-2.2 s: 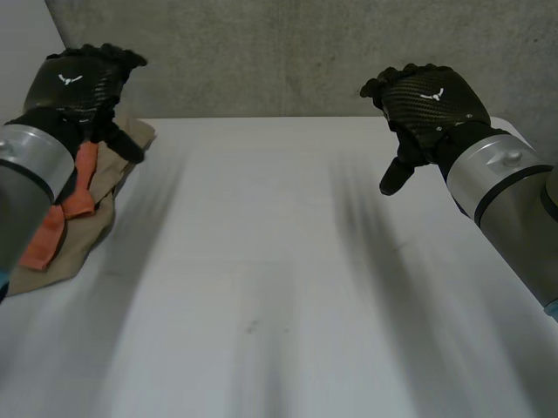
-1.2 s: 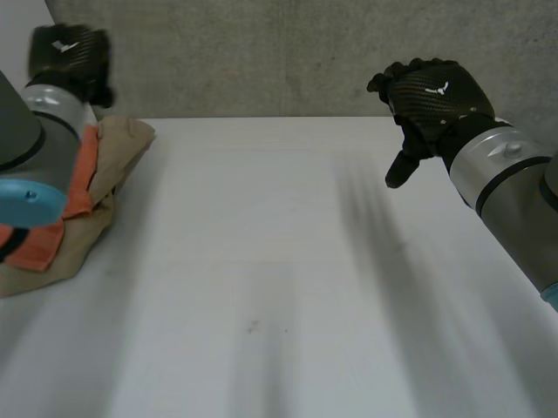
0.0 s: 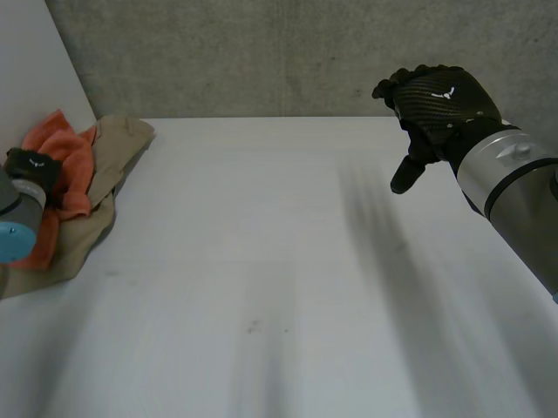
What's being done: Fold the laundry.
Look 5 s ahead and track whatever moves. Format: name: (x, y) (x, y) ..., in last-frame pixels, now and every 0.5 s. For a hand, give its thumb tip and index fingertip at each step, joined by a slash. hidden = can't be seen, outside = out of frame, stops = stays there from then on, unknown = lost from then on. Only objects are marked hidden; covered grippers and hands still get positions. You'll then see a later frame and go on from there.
orange towel: (45, 193) (62, 190) (71, 190) (75, 191) (79, 187) (126, 206) (223, 265) (227, 261) (230, 258) (259, 236) (298, 207)
left robot hand: (54, 199)/(59, 174) (206, 142)/(222, 107) (211, 156)/(228, 122) (135, 186)/(149, 158) (83, 177)/(93, 155) (165, 153)/(179, 112) (318, 232)/(346, 145) (245, 229)/(271, 144) (172, 226)/(196, 143) (167, 231)/(196, 159) (188, 238)/(226, 181)
right robot hand: (396, 189)/(375, 95) (427, 156)/(413, 54) (438, 151)/(425, 50) (436, 161)/(423, 63) (435, 166)/(422, 71) (444, 157)/(433, 59) (446, 153)/(438, 60) (395, 193)/(383, 129) (344, 233)/(329, 198) (352, 166)/(341, 143) (383, 59)/(379, 40)

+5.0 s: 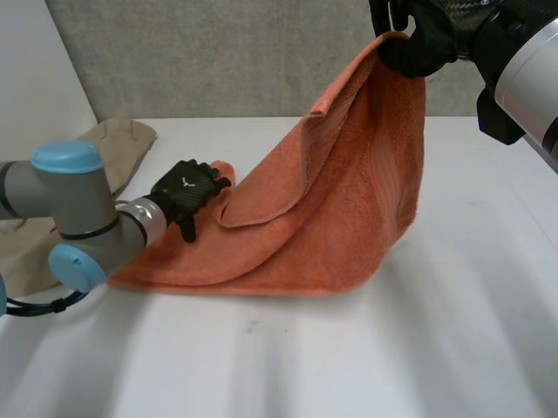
orange towel: (301, 205) (305, 209) (301, 74) (309, 176) (315, 237) stops
left robot hand: (190, 239)/(228, 183) (225, 221)/(244, 196) (150, 2)/(159, 0) (209, 179)/(226, 144) (230, 275)/(257, 215) (194, 248)/(235, 176) (199, 263)/(244, 196) (201, 270)/(246, 206) (200, 273)/(245, 209) (201, 275)/(246, 211) (202, 276)/(247, 213)
right robot hand: (385, 50)/(382, 31) (397, 40)/(394, 21) (484, 0)/(480, 0) (483, 154)/(463, 128) (486, 267)/(450, 216) (493, 318)/(445, 244) (481, 315)/(449, 264) (478, 305)/(455, 269) (481, 289)/(462, 264) (478, 289)/(460, 264) (470, 300)/(451, 269)

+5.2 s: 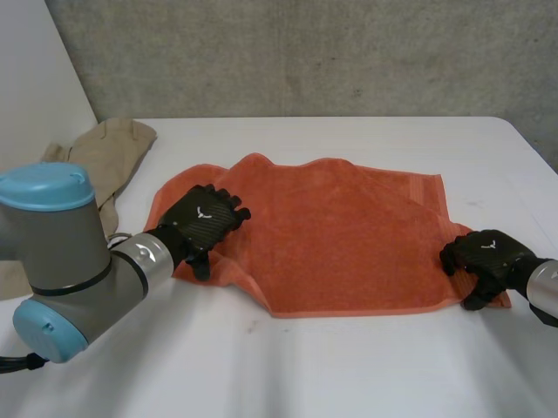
orange towel: (318, 239) (315, 237) (312, 235) (310, 233) (319, 230) (328, 227) (332, 228) (297, 201) (263, 179) (262, 187) (312, 193)
left robot hand: (203, 277)/(248, 214) (185, 265)/(224, 210) (168, 254)/(201, 205) (150, 242)/(177, 200) (140, 217)/(162, 184) (130, 192)/(148, 168) (124, 183)/(136, 165) (146, 125)/(148, 106) (142, 55)/(139, 34) (111, 90)/(106, 71) (113, 169)/(115, 151)
right robot hand: (467, 305)/(448, 271) (477, 292)/(462, 265) (487, 279)/(475, 259) (497, 266)/(489, 253) (514, 247)/(503, 233) (531, 229)/(517, 212) (535, 230)/(513, 204) (422, 289)/(398, 225) (378, 289)/(375, 238) (476, 241)/(471, 220) (556, 165)/(547, 148)

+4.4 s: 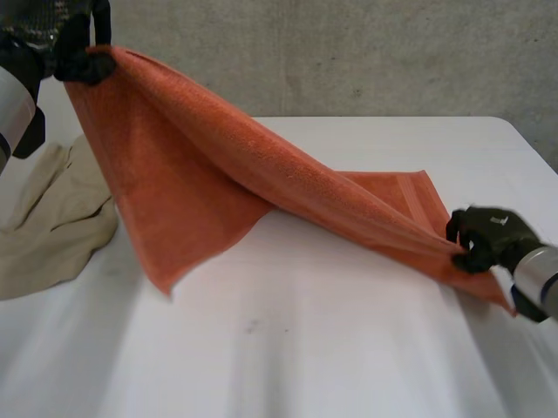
orange towel: (248, 179) (314, 219) (306, 85) (302, 36) (303, 116) (305, 196) (310, 202) (322, 246) (325, 262) (323, 249) (323, 249)
left robot hand: (110, 64)/(103, 45) (117, 193)/(119, 172) (98, 72)/(102, 65) (96, 37)/(101, 32) (119, 129)/(126, 113) (142, 220)/(150, 193) (134, 249)/(145, 222) (124, 272)/(144, 242) (141, 247)/(162, 208) (168, 218)/(183, 166) (163, 255)/(178, 178)
right robot hand: (456, 260)/(452, 239) (556, 165)/(547, 148) outside outside outside (466, 246)/(459, 219) (492, 241)/(482, 221) (536, 260)/(514, 241) (528, 247)/(501, 213) (500, 226)/(474, 173) (512, 277)/(493, 234)

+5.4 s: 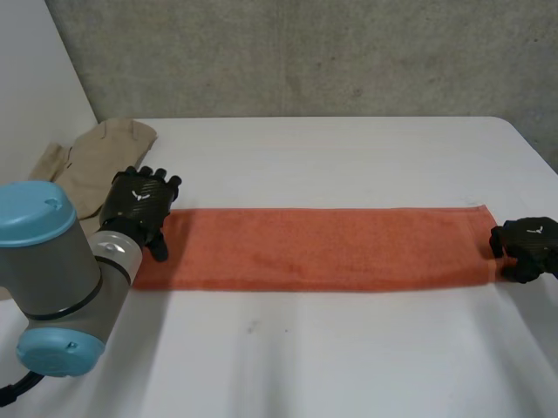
orange towel: (323, 249) (432, 261) (414, 253) (377, 261) (377, 261) (377, 261) (378, 262) (379, 262) (380, 262) (347, 258) (336, 260)
left robot hand: (161, 257)/(176, 180) (160, 259)/(175, 182) (160, 255)/(174, 176) (203, 250)/(224, 168) (247, 251)/(275, 169) (243, 255)/(269, 175) (231, 250)/(252, 167) (218, 246)/(235, 159) (215, 248)/(230, 162) (211, 243)/(226, 156) (232, 242)/(248, 154)
right robot hand: (507, 274)/(497, 254) outside (414, 199)/(386, 169) (366, 290)/(331, 246) (472, 288)/(447, 237) (480, 290)/(466, 263) (487, 296)/(464, 255) (493, 303)/(462, 246) (491, 297)/(471, 263) (350, 265)/(329, 244) (341, 259)/(319, 225)

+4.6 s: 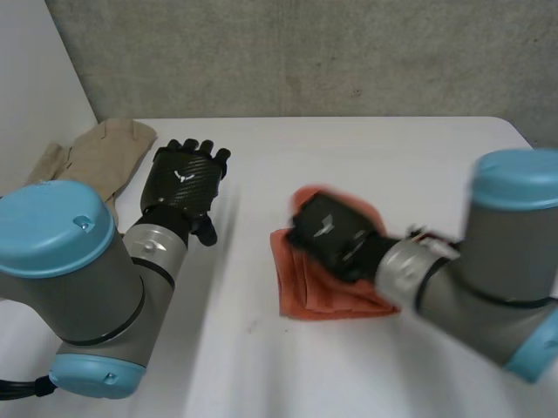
orange towel: (338, 257) (335, 261) (332, 265) (330, 269) (330, 269) (326, 268) (328, 245) (366, 193) (513, 176) (516, 179) (519, 181)
left robot hand: (210, 241)/(225, 154) (237, 242)/(253, 154) (264, 244)/(282, 153) (290, 245)/(310, 152) (294, 238)/(327, 133) (293, 246)/(328, 140) (282, 242)/(314, 141) (270, 237)/(298, 143) (271, 227)/(297, 133) (261, 223)/(286, 127) (212, 199)/(229, 104)
right robot hand: (316, 259)/(292, 239) (347, 259)/(326, 221) (379, 259)/(361, 203) (411, 259)/(395, 185) (409, 316)/(395, 242) (381, 312)/(372, 254) (377, 254)/(362, 213) (413, 179)/(396, 152) (556, 192)/(556, 162) outside outside

